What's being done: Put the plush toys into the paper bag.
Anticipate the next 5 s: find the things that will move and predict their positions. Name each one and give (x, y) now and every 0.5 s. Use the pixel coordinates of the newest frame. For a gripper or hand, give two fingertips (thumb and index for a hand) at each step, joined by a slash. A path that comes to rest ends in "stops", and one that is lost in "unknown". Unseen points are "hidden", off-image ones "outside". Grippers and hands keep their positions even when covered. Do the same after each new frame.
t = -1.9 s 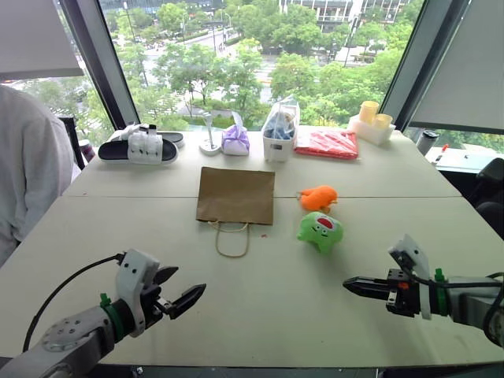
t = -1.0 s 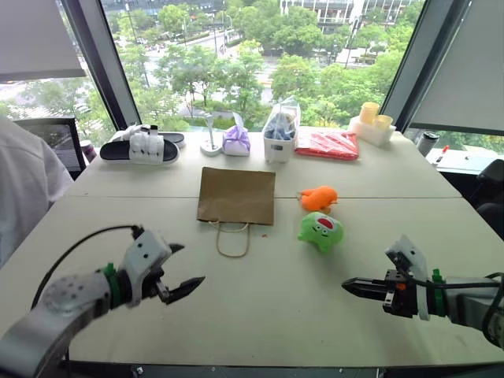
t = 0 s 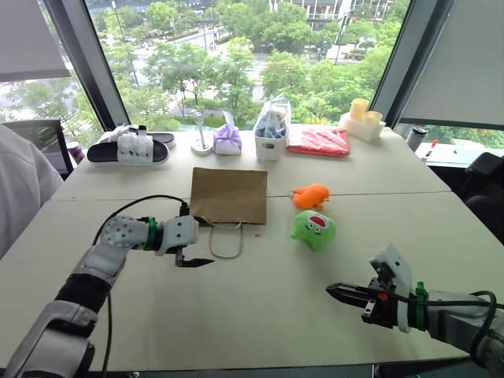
brown paper bag: (234, 198) (234, 198) (233, 201) (230, 218) (232, 226) (232, 231) stops
green plush toy: (317, 231) (317, 231) (315, 230) (309, 229) (308, 228) (308, 228) (308, 228) (308, 228) (308, 228) (308, 228) (302, 226)
orange plush toy: (315, 198) (315, 198) (313, 197) (305, 196) stops
left gripper: (213, 225)/(215, 261) (214, 212)/(219, 242) (231, 220)/(232, 230) (256, 203)/(257, 207) (262, 203)/(263, 206) (267, 200)/(268, 202) (276, 192)/(277, 195) (284, 182)/(284, 184) (271, 174)/(271, 176) (267, 177)/(267, 179) (268, 181)/(268, 182)
right gripper: (326, 290)/(328, 287) (317, 288)/(319, 286) (314, 284)/(316, 282) (299, 260)/(301, 258) (257, 241)/(259, 239) (237, 242)/(240, 239) (232, 246)/(237, 240) (231, 246)/(236, 240) (237, 249)/(241, 243) (275, 227)/(294, 213) (300, 220)/(317, 210)

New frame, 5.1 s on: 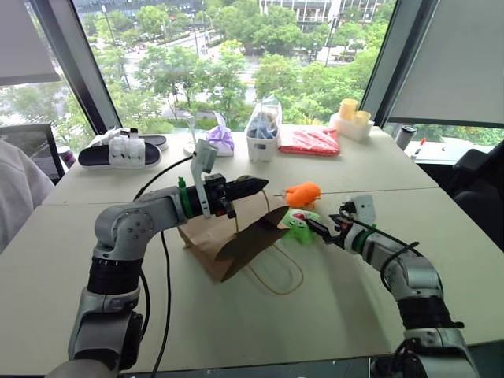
brown paper bag: (232, 234) (232, 234) (231, 235) (234, 235) (236, 234) (235, 229) (233, 226) (228, 224) (226, 222) (226, 220) (227, 218)
green plush toy: (301, 226) (319, 223) (308, 234) (268, 237) (248, 238) (248, 234) (244, 231) (238, 227) (234, 224) (233, 221) (233, 219)
orange plush toy: (303, 195) (303, 195) (303, 195) (303, 195) (303, 195) (303, 195) (302, 195) (301, 189) (315, 178) (316, 180) (286, 192)
left gripper: (269, 181)/(269, 183) (266, 181)/(266, 183) (268, 178)/(268, 181) (276, 180)/(276, 182) (276, 175)/(276, 176) (266, 160)/(266, 162) (257, 153)/(257, 155) (247, 146)/(248, 149) (243, 139)/(244, 141) (241, 134)/(241, 137) (240, 129)/(240, 132)
right gripper: (304, 220)/(320, 212) (327, 215)/(336, 211) (317, 224)/(322, 222) (275, 229)/(281, 224) (250, 234)/(259, 223) (262, 223)/(276, 210) (316, 188)/(321, 184) (300, 183)/(309, 181) (318, 177)/(325, 175) (318, 178)/(326, 176) (284, 189)/(293, 186)

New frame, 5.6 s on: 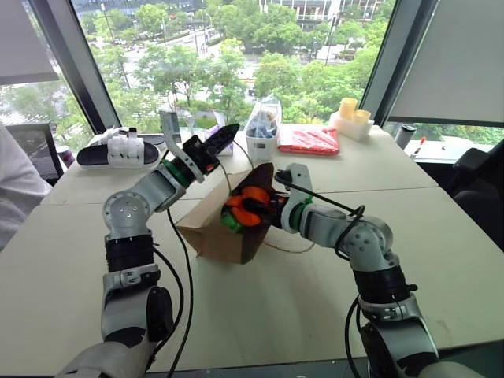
brown paper bag: (228, 215) (229, 215) (230, 215) (232, 215) (252, 213) (263, 219) (261, 227) (262, 227) (266, 227) (274, 225) (284, 222)
green plush toy: (234, 217) (234, 217) (235, 217) (237, 217) (258, 215) (269, 217) (265, 223) (265, 223) (265, 223) hidden hidden
orange plush toy: (249, 206) (253, 209) (255, 209) (257, 209) (274, 201) (280, 201) (274, 208) (274, 208) (275, 209) (280, 210) (289, 210)
left gripper: (239, 124)/(239, 126) (234, 124)/(235, 126) (235, 128)/(236, 130) (235, 129)/(235, 132) (235, 125)/(236, 127) (242, 129)/(243, 132) (241, 146)/(241, 148) (211, 192)/(217, 200) (224, 231)/(237, 252) (249, 234)/(258, 254) (257, 229)/(260, 235)
right gripper: (243, 203)/(253, 198) (266, 203)/(279, 197) (329, 230)/(330, 228) (297, 242)/(299, 240) (320, 198)/(322, 197) (325, 178)/(328, 176) (309, 199)/(313, 196) (289, 239)/(294, 235) (261, 245)/(262, 243) (252, 239)/(254, 236) (261, 235)/(263, 232)
hand on the left: outside outside outside outside outside outside outside (502, 211)/(501, 216) (502, 216)/(500, 223) (501, 219)/(496, 227) (496, 217)/(490, 221)

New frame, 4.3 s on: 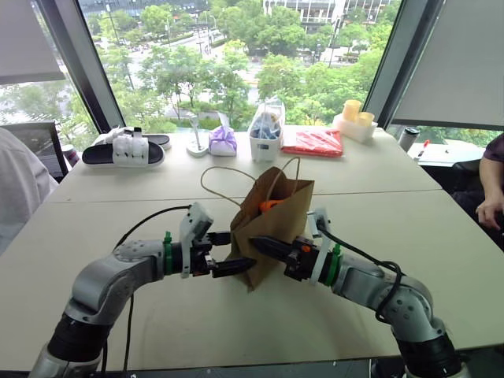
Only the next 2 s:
brown paper bag: (269, 227) (280, 223) (288, 217) (288, 211) (287, 209)
orange plush toy: (276, 209) (285, 210) (296, 208) (300, 206) (299, 204)
left gripper: (246, 235)/(257, 261) (254, 231)/(259, 242) (259, 224)/(261, 227) (255, 212)/(258, 220) (247, 201)/(257, 228)
right gripper: (249, 240)/(250, 238) (258, 236)/(259, 234) (270, 239)/(272, 237) (281, 251)/(283, 249) (279, 255)/(281, 253)
hand on the left: (502, 220)/(499, 229) (498, 218)/(493, 223) (484, 208)/(480, 215) (460, 186)/(459, 203) (452, 191)/(457, 205)

